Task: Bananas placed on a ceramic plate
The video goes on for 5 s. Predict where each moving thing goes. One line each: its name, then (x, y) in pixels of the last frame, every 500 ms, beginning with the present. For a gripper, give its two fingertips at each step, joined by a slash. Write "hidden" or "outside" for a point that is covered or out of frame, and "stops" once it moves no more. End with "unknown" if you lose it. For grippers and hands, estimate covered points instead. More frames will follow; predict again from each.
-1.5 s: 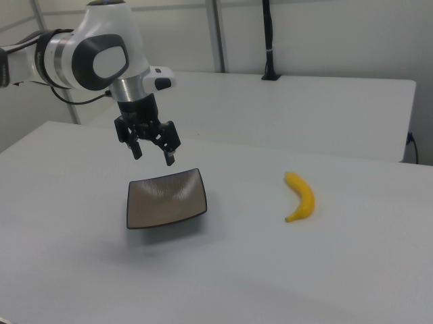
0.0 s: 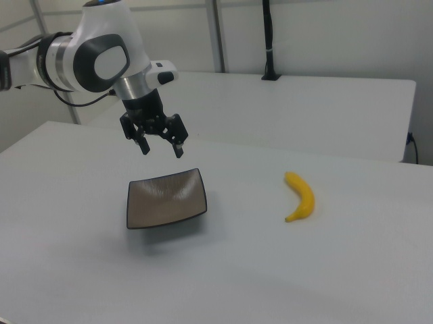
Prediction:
yellow banana: (303, 196) (303, 196) (303, 196) (303, 196) (303, 196) (303, 196) (302, 196) (301, 196) (300, 196) (297, 185) (294, 170)
gripper: (180, 156)/(149, 153) (196, 153)/(162, 156) (233, 147)/(200, 156) (275, 157)/(244, 168) (306, 164)/(276, 175) (315, 174)/(287, 184) (314, 177)/(286, 187) (319, 188)/(291, 196) (313, 193)/(303, 196) (309, 190)/(299, 193) (308, 172)/(299, 175)

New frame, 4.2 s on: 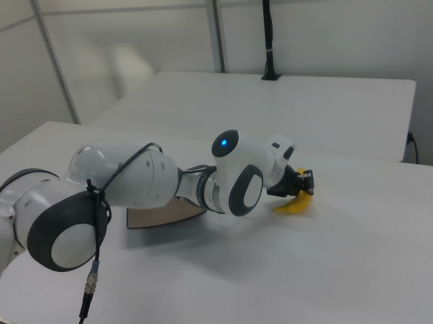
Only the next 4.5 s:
yellow banana: (300, 196) (296, 181) (292, 165) (265, 167) (236, 170) (205, 184) (173, 197) (164, 201) stops
gripper: (312, 193)/(303, 196) (307, 187)/(298, 190) (307, 165)/(297, 168) (290, 168)/(280, 170) (245, 172)/(234, 172) (195, 174)/(185, 173) (190, 176)/(167, 173) (188, 178)/(158, 173) (169, 175)/(138, 171) (175, 161)/(145, 157)

